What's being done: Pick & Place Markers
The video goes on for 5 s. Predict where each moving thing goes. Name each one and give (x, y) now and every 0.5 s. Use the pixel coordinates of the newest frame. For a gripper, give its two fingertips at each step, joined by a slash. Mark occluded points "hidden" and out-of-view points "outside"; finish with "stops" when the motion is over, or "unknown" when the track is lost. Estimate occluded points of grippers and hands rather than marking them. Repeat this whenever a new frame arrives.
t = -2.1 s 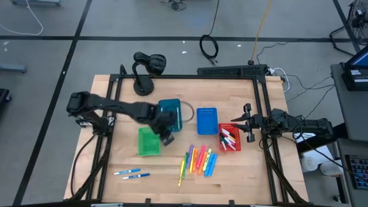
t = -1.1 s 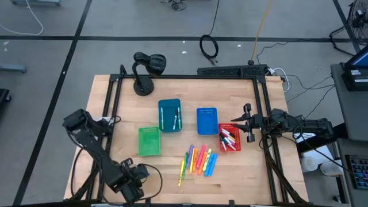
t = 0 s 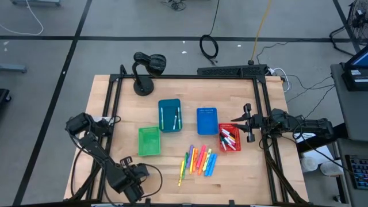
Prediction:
white pen with dark blue cap: hidden hidden hidden hidden (179, 140) hidden hidden (169, 115) hidden hidden (167, 118)
robot's left gripper: (136, 172)/(138, 178) (136, 174)/(138, 179) (137, 176)/(138, 177) (153, 177)/(153, 178) (177, 155)/(177, 156) (174, 116)/(175, 117) (167, 110)/(168, 110) (169, 110)/(173, 112) (167, 137)/(169, 141) (144, 164)/(146, 169) (133, 167)/(136, 173)

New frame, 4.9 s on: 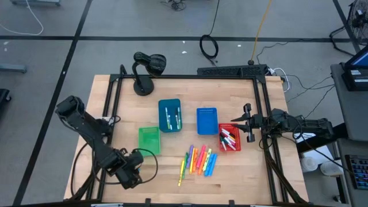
white pen with light blue cap: (127, 171) (127, 171) (127, 171) hidden (120, 158) hidden hidden hidden hidden (135, 171) (142, 172)
robot's left gripper: (135, 167)/(138, 173) (131, 167)/(132, 174) (130, 170)/(131, 176) (128, 172)/(129, 177) (122, 163)/(124, 169) (117, 153)/(120, 159) (118, 154)/(121, 159) (124, 160)/(125, 163) (133, 169)/(134, 172) stops

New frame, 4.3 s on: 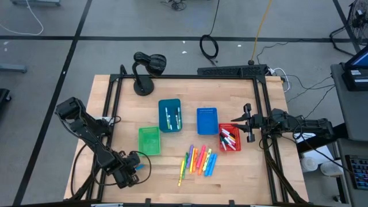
white pen with light blue cap: (132, 171) (139, 171) (146, 172) (153, 172) (183, 129) (194, 130) (192, 135) stops
robot's left gripper: (134, 170)/(135, 173) (132, 169)/(134, 171) (138, 171)/(139, 171) (156, 171)/(157, 172) (180, 130)/(181, 130) (169, 102)/(169, 102) (193, 123)/(194, 126) (196, 128)/(195, 137) (194, 128)/(194, 135) (190, 132)/(190, 139) (190, 133)/(189, 138)

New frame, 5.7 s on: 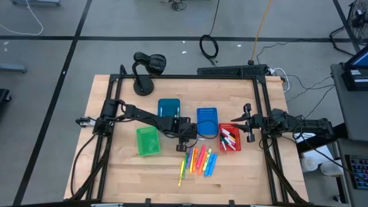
white pen with light blue cap: (193, 136) (190, 136) (181, 126) (167, 109) (170, 114) (173, 117) stops
robot's left gripper: (190, 137)/(190, 138) (193, 140)/(193, 141) (176, 123)/(177, 124) (162, 107)/(164, 107) (167, 115)/(168, 116) (166, 117)/(170, 119) (167, 115)/(172, 122) (154, 119)/(157, 130) (154, 126)/(152, 137) (148, 118)/(147, 128) (147, 118)/(146, 128)

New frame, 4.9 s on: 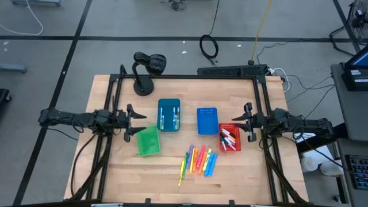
blue highlighter: (213, 165) (213, 165) (213, 165) (213, 165) (214, 165) (216, 166) (217, 164) (218, 163) (217, 161) (206, 162) (198, 135)
robot's right gripper: (232, 124)/(232, 121) (242, 127)/(240, 125) (220, 178)/(217, 175) (209, 169)/(206, 163) (214, 168)/(210, 162) (218, 168)/(214, 163) (219, 168)/(217, 166) (220, 166)/(219, 165) (215, 170)/(214, 169) (205, 164)/(204, 162) (194, 137)/(194, 135)

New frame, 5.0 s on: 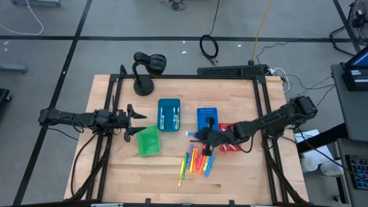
blue highlighter: (198, 135) (205, 123) (210, 118) (210, 120) (209, 121) stops
robot's right gripper: (194, 137)/(194, 135) (206, 110)/(207, 108) (206, 119)/(207, 118) (207, 120)/(208, 118) (207, 120)/(208, 118) (207, 120)/(208, 117) (206, 120)/(208, 117) (205, 145)/(204, 139) (212, 173)/(208, 166) (215, 168)/(210, 162) (215, 167)/(210, 162)

